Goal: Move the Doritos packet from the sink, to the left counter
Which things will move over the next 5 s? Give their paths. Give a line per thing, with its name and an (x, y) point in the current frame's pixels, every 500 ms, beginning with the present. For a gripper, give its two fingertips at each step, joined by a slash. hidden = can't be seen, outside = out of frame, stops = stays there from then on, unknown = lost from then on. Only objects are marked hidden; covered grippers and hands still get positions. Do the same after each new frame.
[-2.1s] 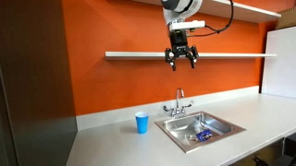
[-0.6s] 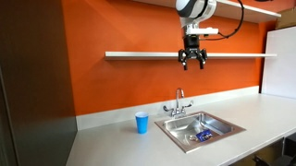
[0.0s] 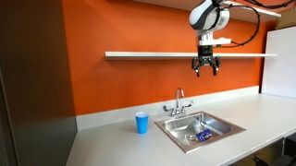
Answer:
gripper: (214, 75)/(200, 77) (216, 87)/(201, 89) (217, 100)/(203, 101) (218, 111)/(205, 113) (220, 121)/(207, 122) (223, 129)/(209, 131) (222, 131)/(209, 132) (222, 130)/(209, 132) (219, 129)/(206, 131) (217, 132)/(205, 134) (218, 134)/(206, 136)

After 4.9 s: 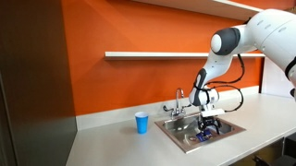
blue Doritos packet: (205, 136) (205, 136) (206, 137) (206, 137) (207, 137) (206, 136) (205, 133) (204, 130) (202, 124) (197, 122) (190, 125)
gripper: (218, 134)/(206, 136) (218, 135)/(206, 138) (217, 138)/(205, 140) (215, 141)/(209, 142) (213, 141)/(212, 141) (213, 141)/(212, 141) (210, 136)/(209, 136) (208, 130)/(207, 131) (205, 125)/(204, 125) (201, 122)/(200, 123) (193, 124)/(192, 124)

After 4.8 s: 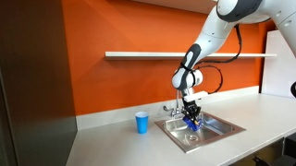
blue Doritos packet: (192, 124) (187, 126) (183, 132) (177, 137) (173, 141) (170, 144) (167, 147) stops
gripper: (196, 123)/(195, 123) (190, 125)/(190, 126) (187, 130)/(186, 131) (180, 135)/(180, 136) (176, 139)/(175, 140) (173, 142)/(173, 143) (172, 142)/(170, 145) (173, 136)/(165, 145) (172, 131)/(164, 140) (177, 123)/(168, 130) (191, 117)/(181, 122)

